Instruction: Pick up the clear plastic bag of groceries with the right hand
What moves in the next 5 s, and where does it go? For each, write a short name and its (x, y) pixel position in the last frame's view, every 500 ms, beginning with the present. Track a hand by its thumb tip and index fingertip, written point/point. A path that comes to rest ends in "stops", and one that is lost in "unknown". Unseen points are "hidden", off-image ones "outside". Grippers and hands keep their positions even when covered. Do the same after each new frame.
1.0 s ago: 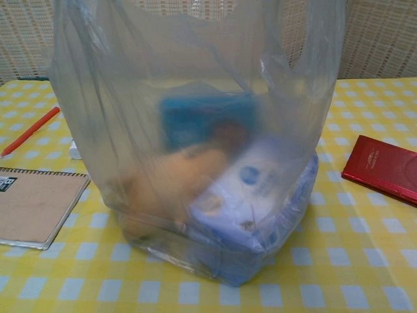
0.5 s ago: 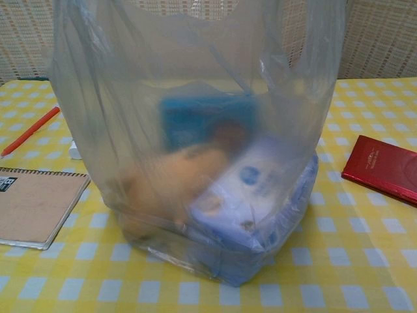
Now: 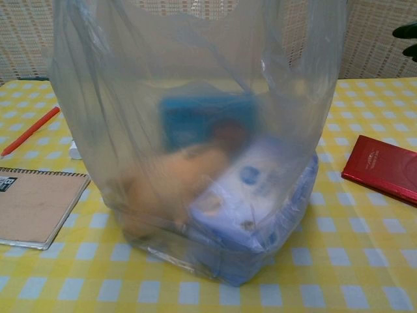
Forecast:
clear plastic bag of groceries: (199, 132) (199, 132) (199, 132) (199, 132) (198, 134) (195, 137) (190, 139) (186, 144) (187, 146) (185, 147) (179, 148)
right black robot hand: (416, 82)/(393, 33) (416, 73)/(340, 20) (416, 68)/(317, 3) (381, 72)/(264, 0) (336, 75)/(218, 0) (281, 81)/(180, 0) (217, 86)/(146, 1) (154, 110)/(105, 17) (123, 100)/(80, 6) (88, 92)/(53, 0) (47, 97)/(15, 1)

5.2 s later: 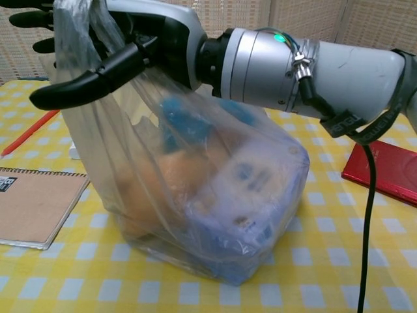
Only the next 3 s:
clear plastic bag of groceries: (177, 148) (169, 146) (150, 148) (149, 139) (156, 126) (162, 117) (172, 118)
right black robot hand: (31, 98)/(0, 1) (0, 59)/(0, 0) outside outside outside outside outside

